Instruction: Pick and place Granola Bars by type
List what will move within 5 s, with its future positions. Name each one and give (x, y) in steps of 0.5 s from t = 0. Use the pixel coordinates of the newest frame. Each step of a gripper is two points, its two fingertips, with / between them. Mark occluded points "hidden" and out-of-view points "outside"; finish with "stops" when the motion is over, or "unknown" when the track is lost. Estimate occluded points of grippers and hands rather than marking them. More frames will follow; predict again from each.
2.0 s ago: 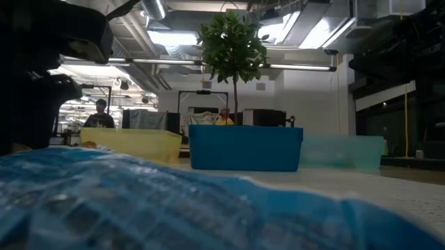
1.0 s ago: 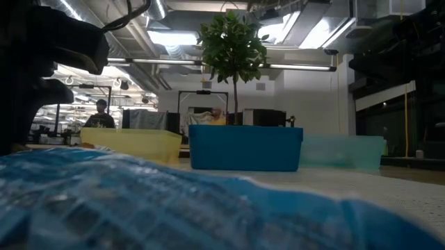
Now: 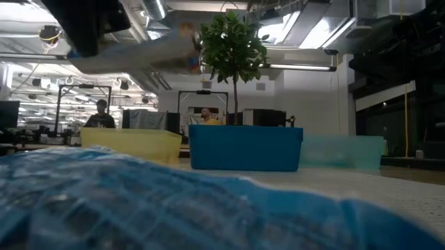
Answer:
white granola bar: (138, 56) (152, 46) (161, 47) (152, 89) (146, 119) hidden hidden hidden hidden hidden hidden
robot's left gripper: (100, 63)/(98, 61) (140, 52)/(140, 51) (139, 44)/(140, 44) (134, 78)/(135, 78) (126, 118)/(127, 119) (116, 131)/(118, 132) (132, 117)/(137, 116) (143, 84)/(137, 79) (139, 48)/(128, 36) (126, 107)/(102, 96) (122, 147)/(88, 146)

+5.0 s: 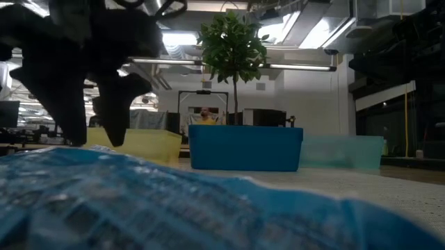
purple granola bar: (95, 157) (95, 157) (93, 157) (94, 141) (136, 71) (206, 53) (230, 59) (245, 90) (243, 111) hidden hidden
robot's left gripper: (122, 147)/(88, 146) (117, 167)/(83, 172) (104, 169)/(87, 171) (93, 156)/(85, 156) (130, 82)/(123, 78) (210, 63)/(209, 61) (226, 57)/(226, 56) (245, 92)/(245, 92) (243, 113)/(244, 113) (237, 133)/(238, 134) (237, 140)/(238, 140)

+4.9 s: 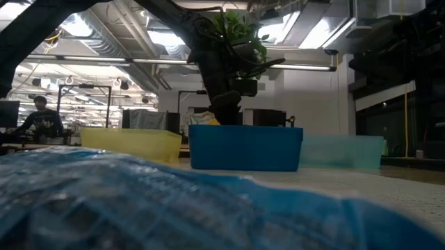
robot's left gripper: (237, 140)/(238, 140) (237, 140)/(238, 140) (234, 120)/(232, 118) (236, 40)/(232, 34) outside outside outside (179, 48)/outside (109, 179)/outside (70, 189)/outside (19, 195)/outside

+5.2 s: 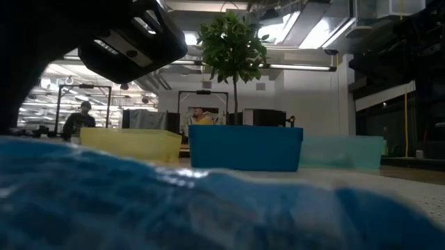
blue granola bar: (186, 204) (164, 139) (139, 3) (181, 2) (224, 2) (229, 46) (256, 100) (259, 130) hidden hidden hidden
robot's left gripper: outside (3, 128)/(2, 128) outside outside outside (217, 43)/(217, 43) (241, 95)/(241, 95) (240, 129)/(240, 129) (230, 132)/(230, 132) (209, 74)/(209, 69) outside

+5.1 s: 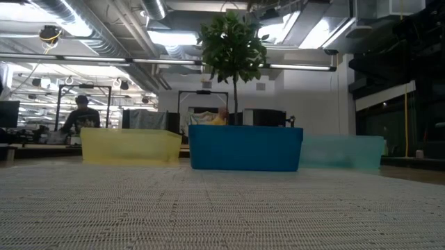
robot's left gripper: outside (150, 39)/(150, 39) (138, 60)/(138, 60) (115, 25)/(115, 25) (111, 54)/(111, 54) stops

